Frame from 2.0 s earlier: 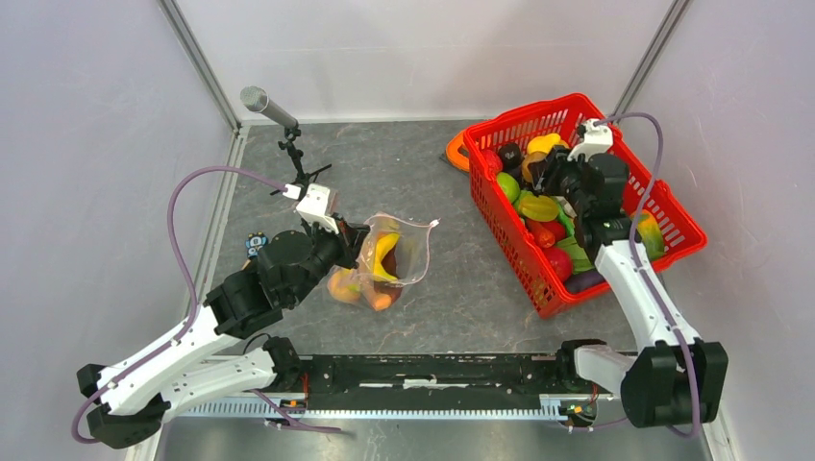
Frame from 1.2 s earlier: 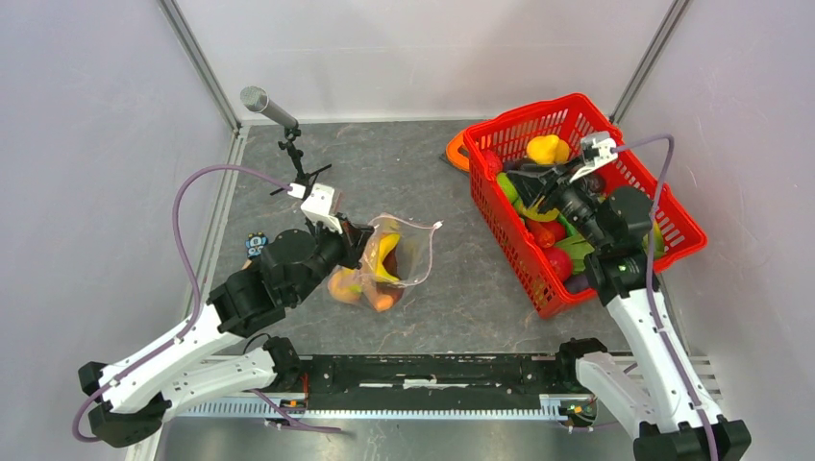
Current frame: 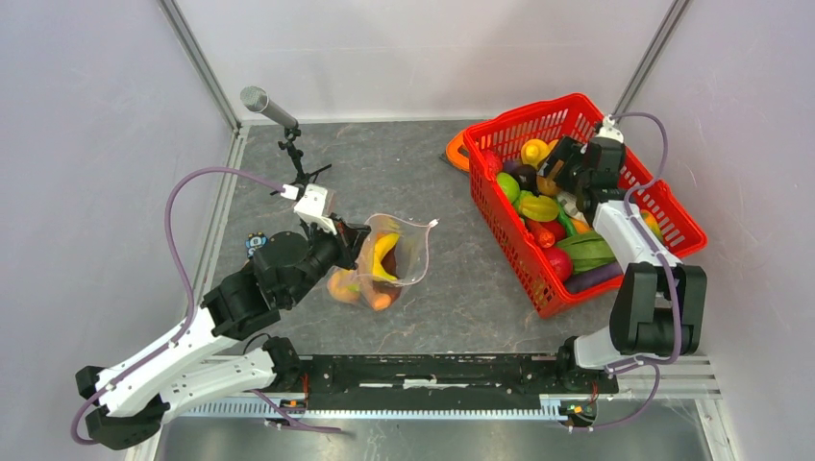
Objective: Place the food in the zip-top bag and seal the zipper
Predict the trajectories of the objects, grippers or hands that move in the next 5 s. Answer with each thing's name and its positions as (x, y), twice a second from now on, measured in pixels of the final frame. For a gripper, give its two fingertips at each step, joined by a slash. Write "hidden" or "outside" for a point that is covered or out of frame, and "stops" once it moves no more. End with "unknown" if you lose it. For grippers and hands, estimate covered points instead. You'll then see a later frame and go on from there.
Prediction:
brown kiwi: (548, 182) (549, 178) (544, 172) (487, 191) (426, 239) (402, 245) (394, 242) stops
robot's right gripper: (542, 164)/(570, 178) (542, 169)/(562, 181) (544, 154)/(567, 159) (474, 199)/(488, 181) (418, 257)/(423, 226) (397, 262)/(405, 231) (384, 245)/(399, 211) (392, 247)/(408, 210) (449, 172)/(485, 152) (509, 154)/(543, 149) (517, 147)/(551, 146)

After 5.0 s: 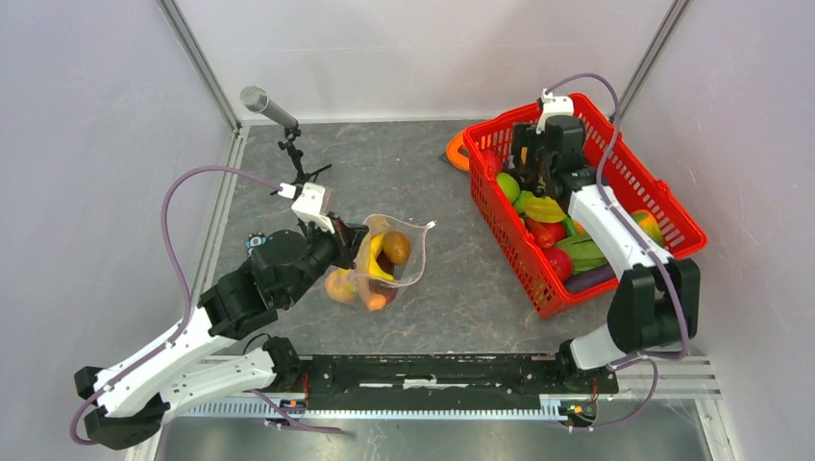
yellow pear: (536, 153) hidden hidden hidden (529, 164) (493, 176) (459, 202) (425, 234) (391, 249) (374, 245) (372, 247)
dark round fruit: (525, 176) (525, 176) (530, 177) (535, 183) hidden hidden hidden (541, 185) stops
robot's right gripper: (517, 151)/(551, 150) (523, 149)/(551, 150) (530, 151)/(553, 153) (542, 153)/(566, 156) (528, 157)/(551, 158) (494, 165)/(512, 156) (453, 214)/(461, 190) (418, 248)/(422, 219) (383, 263)/(391, 235) (369, 263)/(380, 221) (432, 198)/(470, 171)

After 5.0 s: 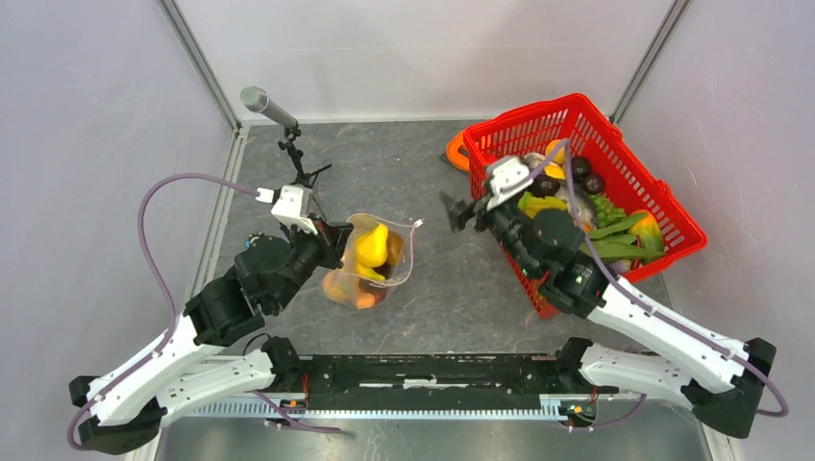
dark round fruit: (541, 185) (541, 184) (543, 183) (550, 181) (525, 188) (468, 213) (404, 251) (382, 265) (370, 277) stops
robot's left gripper: (351, 224)/(351, 224) (357, 225)/(357, 225) (359, 225)/(359, 225) (361, 224)/(361, 224) (361, 224)/(361, 224) (367, 224)/(367, 224) (368, 225)/(368, 225) (353, 223)/(353, 223) (335, 222)/(335, 222) stops
robot's right gripper: (441, 190)/(479, 166) (538, 155)/(576, 156) (525, 177)/(554, 180) (532, 175)/(556, 177) (529, 163)/(552, 163) (447, 218)/(457, 196) (382, 262)/(391, 233) (358, 274)/(371, 233) (390, 237)/(408, 201) (418, 257)/(424, 226) (400, 256)/(399, 237)

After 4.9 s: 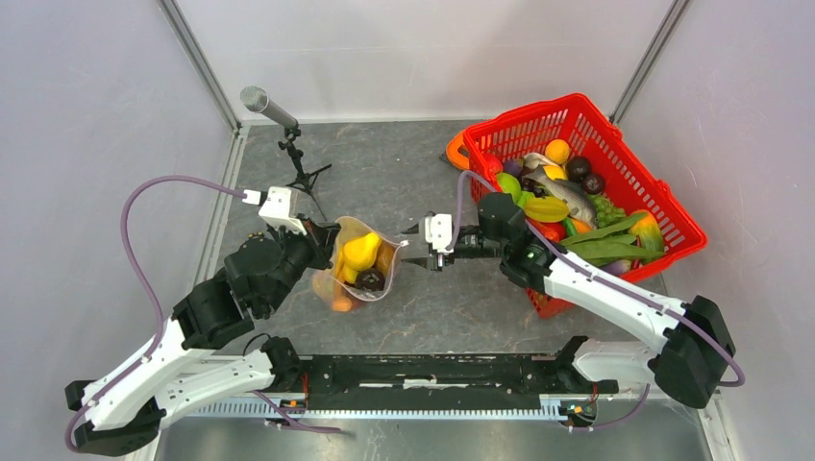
clear zip-top bag with food: (358, 262) (358, 262) (358, 262) (400, 250) (409, 237) (411, 237) (411, 237) (409, 238) (399, 243) stops
brown kiwi: (382, 257) (382, 257) (382, 257) (433, 252) (442, 245) (443, 246) (443, 247) (443, 247) (433, 248) (434, 254) (435, 258)
yellow pear: (362, 251) (362, 251) (362, 251) (405, 238) (421, 225) (424, 224) (424, 225) (423, 227) (414, 229) (415, 234) (416, 238)
dark round fruit: (369, 280) (369, 280) (368, 280) (378, 258) (386, 234) (387, 233) (387, 234) (387, 234) (376, 228) (377, 232) (378, 235)
robot's left gripper: (339, 224)/(339, 224) (337, 224)/(337, 224) (337, 223)/(337, 223) (314, 210)/(355, 219) (335, 230)/(373, 241) (349, 212)/(374, 218) (364, 209)/(376, 214) (362, 210)/(362, 210) (343, 207)/(343, 207) (330, 210)/(345, 211) (344, 182)/(364, 198)
robot's right gripper: (401, 259)/(401, 234) (399, 249)/(399, 248) (402, 247)/(402, 247) (426, 213)/(426, 213) (445, 196)/(445, 196) (449, 202)/(449, 202) (448, 203)/(448, 203) (448, 203)/(448, 203) (453, 213)/(453, 213) (449, 222)/(449, 222) (444, 221)/(444, 221)

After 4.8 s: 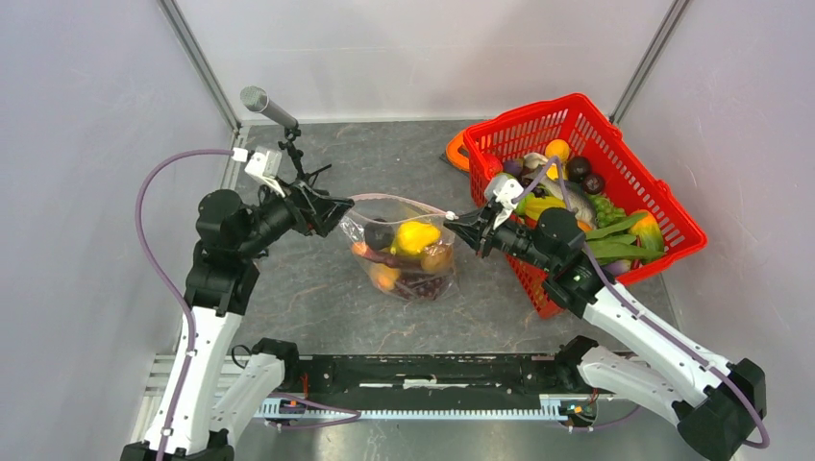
clear zip-top bag with food: (401, 247) (401, 249) (400, 253) (401, 255) (401, 256) (401, 257) (401, 258) (401, 259) (405, 262) (403, 266) (401, 267)
yellow pear: (416, 237) (416, 240) (413, 244) (413, 246) (413, 245) (413, 246) (413, 248) (415, 248) (419, 249) (419, 255) (418, 258)
dark round fruit: (378, 234) (377, 238) (374, 241) (374, 242) (374, 242) (374, 244) (375, 246) (376, 247) (381, 250) (383, 260) (383, 265)
robot's left gripper: (328, 192)/(352, 200) (414, 190)/(423, 228) (440, 200)/(441, 230) (446, 226)/(445, 237) (445, 226)/(444, 229) (434, 227)/(434, 229) (435, 232)/(434, 234) (434, 229)/(434, 232) (422, 231)/(422, 233) (414, 233)/(415, 236) (415, 236)/(416, 239)
robot's right gripper: (445, 220)/(445, 220) (441, 225)/(441, 225) (438, 229)/(438, 229) (437, 229)/(437, 229) (439, 228)/(439, 228) (440, 228)/(440, 228) (433, 238)/(439, 218) (430, 230)/(430, 230) (443, 225)/(443, 225) (442, 226)/(442, 226) (429, 239)/(435, 210)

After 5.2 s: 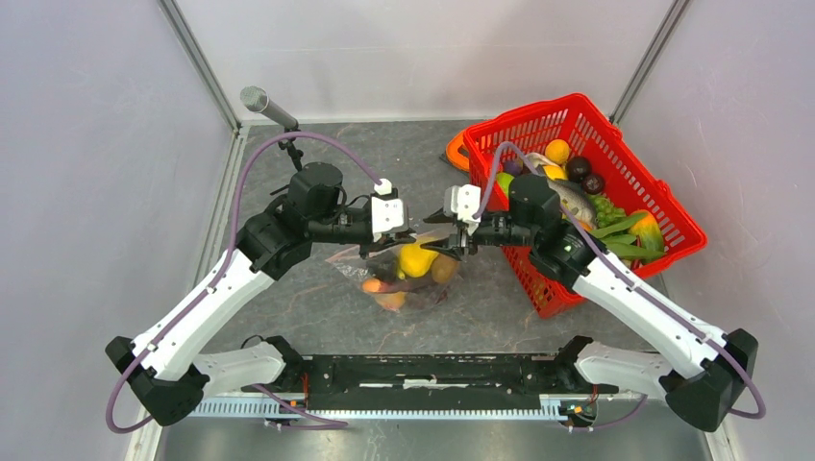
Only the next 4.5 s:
clear zip-top bag with food: (401, 267) (403, 266) (412, 262) (418, 257) (418, 255) (416, 242) (394, 210) (359, 261) (364, 285) (365, 293)
brown kiwi: (444, 267) (445, 265) (449, 258) (455, 252) (456, 251) (453, 241) (441, 200) hidden (392, 298) (392, 298)
yellow pear: (418, 259) (419, 256) (425, 248) (432, 242) (433, 240) (429, 228) (406, 200) (375, 271) (374, 311) (373, 325)
dark round fruit: (383, 265) (384, 263) (389, 254) (395, 245) (396, 242) (394, 227) (370, 203) (341, 275) (339, 316) (339, 330)
robot's left gripper: (416, 236)/(416, 239) (416, 238)/(416, 240) (399, 234)/(400, 236) (370, 228)/(371, 231) (353, 228)/(354, 230) (328, 199)/(356, 235) (281, 168)/(328, 187) (260, 169)/(310, 181) (286, 169)/(333, 184) (321, 192)/(361, 204)
robot's right gripper: (420, 244)/(422, 222) (420, 239)/(420, 239) (432, 220)/(432, 220) (440, 212)/(440, 212) (440, 209)/(440, 209) (440, 204)/(440, 204) (404, 143)/(404, 143) (402, 302)/(403, 275) (392, 278)/(400, 251) (390, 286)/(401, 267)

